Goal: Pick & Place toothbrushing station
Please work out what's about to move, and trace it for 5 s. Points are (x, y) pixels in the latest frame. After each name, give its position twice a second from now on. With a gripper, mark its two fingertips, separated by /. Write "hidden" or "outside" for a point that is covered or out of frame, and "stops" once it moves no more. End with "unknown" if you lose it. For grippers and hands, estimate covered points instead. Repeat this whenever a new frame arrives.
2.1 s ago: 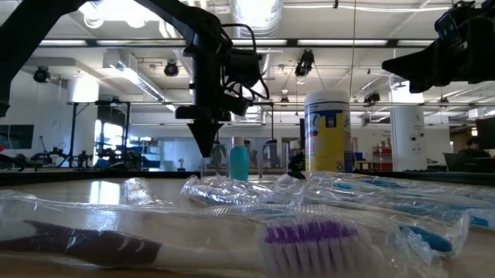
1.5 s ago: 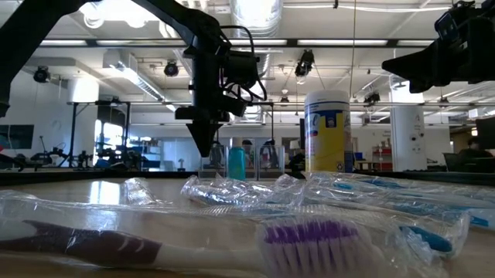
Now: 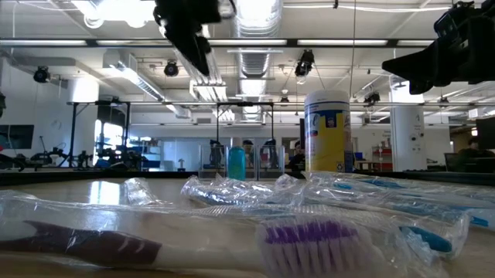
robot's left gripper: (206, 72)/(199, 64) (168, 26)/(167, 25) (152, 34)/(152, 33) (153, 41)/(153, 41) (154, 45)/(153, 43) (155, 48)/(155, 47) (155, 45)/(154, 45) (154, 33)/(154, 32) (154, 38)/(154, 37) (154, 40)/(153, 40) (154, 42)/(153, 42)
robot's right gripper: (382, 66)/(382, 66) (382, 66)/(382, 66) (382, 47)/(382, 47) (377, 50)/(377, 50) (385, 19)/(384, 21) (429, 19)/(421, 33) (465, 43)/(450, 54) outside/(493, 75) outside outside outside

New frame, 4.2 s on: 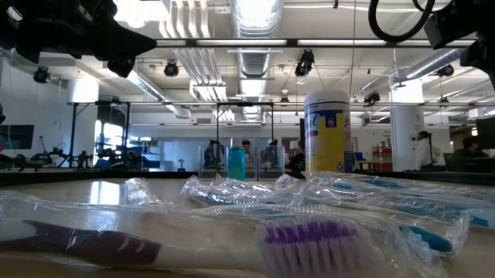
small blue mouthwash bottle: hidden hidden hidden (486, 130) (319, 48) (268, 85) (248, 101) (248, 111) (250, 124) (250, 138) (250, 143)
robot's left gripper: (154, 39)/(153, 38) (154, 42)/(153, 41) (154, 43)/(153, 42) (153, 43)/(153, 43) (153, 48)/(152, 48) stops
robot's right gripper: outside outside outside outside/(487, 101) (324, 32)/(324, 36) (269, 72)/(272, 74) (248, 90)/(251, 91) (249, 97)/(253, 98) (250, 113)/(254, 114) (249, 125)/(253, 125) (249, 129)/(253, 129)

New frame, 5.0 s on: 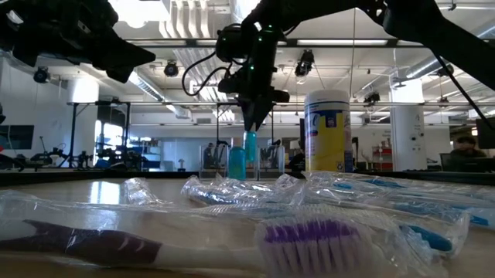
small blue mouthwash bottle: (250, 143) (251, 149) (250, 153) (249, 157) stops
robot's left gripper: (153, 52)/(152, 51) (153, 52)/(152, 52) (153, 52)/(152, 52) (153, 54)/(153, 54) (155, 57)/(155, 57) (154, 55)/(154, 55) (165, 43)/(164, 41) (180, 8)/(180, 7) (160, 37)/(160, 36) (142, 41)/(141, 40) (136, 49)/(135, 49)
robot's right gripper: (249, 129)/(253, 129) (251, 136)/(256, 136) (246, 138)/(251, 138) (240, 138)/(252, 139) (252, 86)/(260, 91) outside (343, 12)/(343, 13) outside (388, 1)/(387, 1) (391, 7)/(391, 8) (414, 27)/(414, 27)

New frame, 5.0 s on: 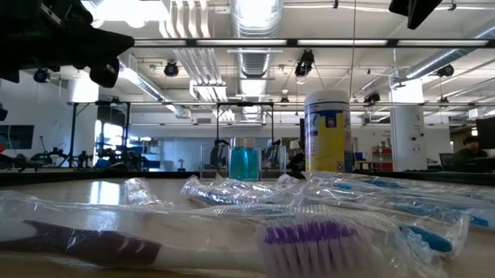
small blue mouthwash bottle: hidden hidden hidden hidden hidden hidden hidden (433, 35) (322, 54) (274, 97) (261, 112)
robot's left gripper: (136, 49)/(135, 49) (135, 60)/(134, 59) (134, 64)/(133, 63) stops
robot's right gripper: (414, 27)/(414, 27) (488, 10)/(474, 21) outside outside outside outside outside outside/(493, 21) (318, 38)/(316, 42) (272, 84)/(269, 85) (258, 96)/(256, 96)

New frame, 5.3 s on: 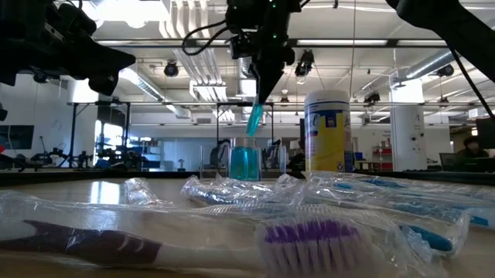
small blue mouthwash bottle: (255, 117) (254, 127) (254, 133) (254, 142) (254, 153) (254, 159) stops
robot's right gripper: (261, 104)/(260, 104) (258, 113)/(256, 113) (260, 115)/(259, 114) (259, 140)/(256, 139) (258, 144)/(254, 143) (263, 117)/(259, 119) (268, 127)/(263, 129) (277, 154)/(273, 154) (276, 154)/(275, 154) (278, 155)/(278, 155) (281, 155)/(281, 155)

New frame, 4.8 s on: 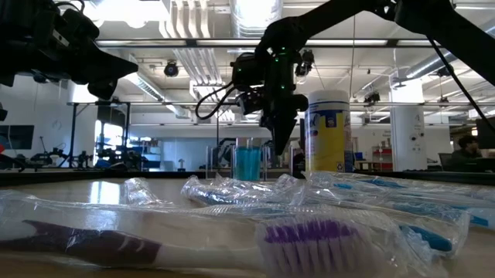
plastic-wrapped blue toothbrush: (402, 185) (402, 185) (402, 185) (402, 185) (402, 185) (402, 185) (402, 185) (403, 187) (405, 187) (407, 187) (404, 158)
robot's right gripper: (278, 155)/(278, 155) (282, 155)/(282, 155) (288, 128)/(285, 131) (287, 24)/(286, 29) (351, 77)/(350, 78) (367, 125)/(367, 133) (351, 163)/(355, 166) (374, 185)/(376, 185) (378, 174)/(379, 177) (400, 198)/(400, 198) (349, 91)/(349, 92)

